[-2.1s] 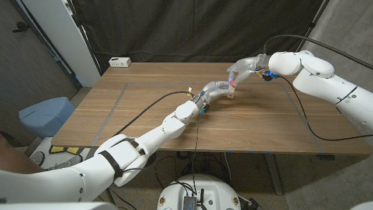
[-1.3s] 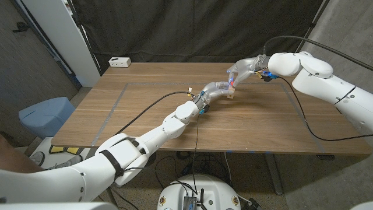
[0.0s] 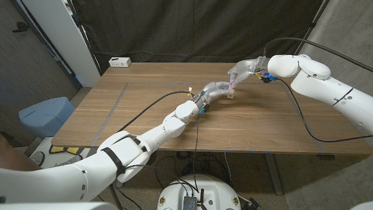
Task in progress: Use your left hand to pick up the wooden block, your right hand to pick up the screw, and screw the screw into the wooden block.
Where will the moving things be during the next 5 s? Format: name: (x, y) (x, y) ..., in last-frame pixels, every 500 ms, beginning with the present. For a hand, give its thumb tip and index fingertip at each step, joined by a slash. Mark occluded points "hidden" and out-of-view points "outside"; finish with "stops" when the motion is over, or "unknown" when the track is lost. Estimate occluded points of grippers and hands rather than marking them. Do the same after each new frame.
right robot hand: (233, 87)/(231, 82) (233, 87)/(232, 83) (231, 87)/(233, 84) (230, 86)/(234, 86) (228, 86)/(235, 87) (227, 85)/(237, 85) (227, 83)/(238, 83) (227, 82)/(237, 82) (229, 84)/(235, 82) (232, 86)/(233, 81) (234, 87)/(232, 81)

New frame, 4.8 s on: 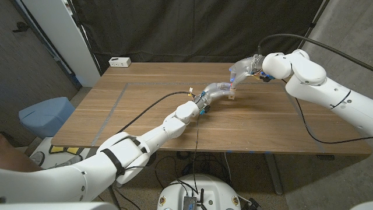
right robot hand: (233, 87)/(232, 81) (234, 87)/(231, 82) (234, 87)/(231, 82) (234, 87)/(231, 83) (233, 87)/(232, 83) (232, 88)/(233, 84) (232, 88)/(234, 86) (232, 88)/(236, 87) (231, 87)/(237, 87) stops

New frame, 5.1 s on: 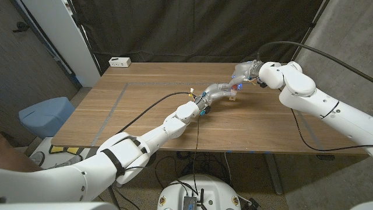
right robot hand: (229, 86)/(239, 88) (228, 86)/(240, 86) (229, 85)/(241, 85) (231, 85)/(240, 83) (235, 88)/(238, 83) (236, 89)/(237, 84) (236, 90)/(236, 85) (234, 89)/(235, 85) stops

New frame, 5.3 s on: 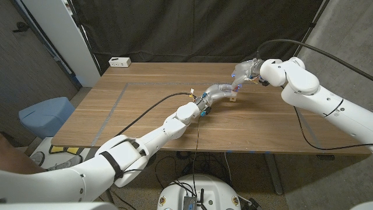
wooden block: (234, 95) (234, 95) (234, 96) (234, 96) (233, 95) (233, 93) (232, 91) (229, 87) stops
red screw: (235, 89) (236, 89) (236, 89) (235, 89) (235, 88) (234, 87) (233, 85) (229, 81) stops
left robot hand: (235, 94)/(234, 90) (235, 95)/(234, 90) (236, 95)/(234, 90) (236, 95)/(234, 90) (235, 94)/(233, 89) (234, 93)/(233, 88) (233, 91)/(231, 86) (230, 88)/(228, 83) stops
right robot hand: (232, 88)/(239, 87) (232, 87)/(241, 88) (231, 87)/(241, 88) (230, 87)/(240, 88) (230, 84)/(241, 86) (231, 79)/(242, 82) (232, 74)/(241, 78) (233, 69)/(241, 73) (234, 64)/(241, 68) (236, 61)/(242, 65) (241, 60)/(245, 65)

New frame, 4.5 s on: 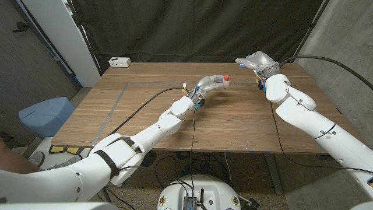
wooden block: (226, 83) (227, 85) (228, 85) (230, 85) (231, 86) (232, 87) stops
red screw: (226, 78) (227, 79) (229, 79) (230, 80) (231, 81) (232, 81) stops
left robot hand: (227, 85)/(225, 79) (228, 86)/(227, 80) (230, 86)/(228, 81) (231, 86)/(229, 82) (232, 87)/(230, 82) (232, 88)/(231, 83) stops
right robot hand: (236, 61)/(242, 65) (241, 59)/(245, 65) (245, 60)/(247, 65) (246, 61)/(248, 64) (245, 65)/(247, 65) (244, 69)/(246, 67) (243, 71)/(244, 69) (242, 73)/(243, 72) (241, 74)/(242, 76) (241, 75)/(240, 77) (241, 77)/(238, 78)

